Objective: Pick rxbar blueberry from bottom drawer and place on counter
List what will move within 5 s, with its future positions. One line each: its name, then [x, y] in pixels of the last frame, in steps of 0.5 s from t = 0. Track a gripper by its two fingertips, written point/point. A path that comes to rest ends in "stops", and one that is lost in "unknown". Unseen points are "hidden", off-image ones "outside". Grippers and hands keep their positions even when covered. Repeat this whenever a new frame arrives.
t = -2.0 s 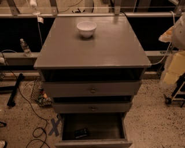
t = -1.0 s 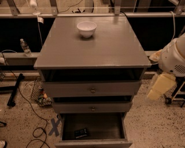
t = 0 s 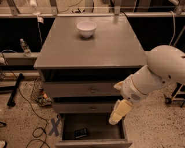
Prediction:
robot gripper: [112, 123]/[114, 86] [112, 129]/[118, 95] [113, 135]/[121, 104] [110, 139]/[120, 113] [106, 140]/[115, 116] [102, 140]/[111, 118] [99, 140]/[108, 119] [95, 139]/[104, 120] [91, 139]/[101, 121] [91, 138]/[102, 120] [90, 137]/[101, 120]

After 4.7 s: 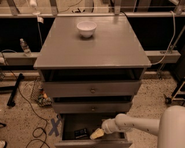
robot gripper: [91, 138]/[102, 120] [90, 137]/[101, 119] [88, 136]/[98, 119] [85, 136]/[94, 118] [82, 137]/[90, 119] [79, 138]/[87, 120] [78, 139]/[85, 120] [78, 139]/[85, 120] [77, 138]/[85, 120] [77, 135]/[84, 121] [77, 132]/[82, 123]

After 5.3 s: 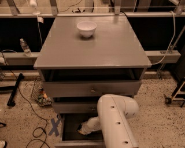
dark blue snack bar: [83, 129] [86, 127] [88, 126] [91, 127] [94, 128] [95, 128] [98, 127] [99, 126] [99, 123] [98, 120] [97, 116]
robot gripper: [78, 131]/[81, 124] [81, 129]/[85, 122] [84, 128]/[87, 121] [86, 129]/[89, 122] [89, 129]/[92, 123] [90, 129]/[93, 122] [92, 129]/[95, 121] [93, 129]/[96, 120] [93, 126]/[95, 117] [93, 123]/[94, 114] [92, 120]/[93, 110]

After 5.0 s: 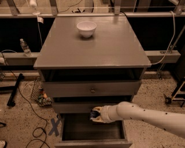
dark blue snack bar: [97, 116] [97, 116] [98, 114] [101, 109] [103, 103] [104, 95] [109, 90] [116, 80] [119, 76] [120, 69] [121, 58]
robot gripper: [92, 120]/[93, 110] [91, 120]/[92, 110] [93, 118]/[93, 108] [95, 114]/[95, 103] [97, 108]/[97, 97] [99, 101]/[97, 89] [103, 96]/[101, 84] [110, 87]/[108, 74] [112, 83]/[110, 70] [114, 76]/[110, 62] [115, 64]/[112, 50]

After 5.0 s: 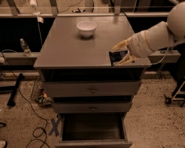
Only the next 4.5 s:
dark blue snack bar: [121, 58] [122, 49] [119, 45] [116, 44] [114, 44] [113, 45] [111, 48] stops
robot gripper: [115, 64]/[112, 50] [118, 55]/[113, 41] [115, 51]/[110, 38] [111, 49]/[107, 37] [110, 49]/[106, 38] [109, 50]/[105, 38] [110, 52]/[105, 38] [113, 56]/[103, 29] [121, 57]/[110, 25] [127, 57]/[117, 23]

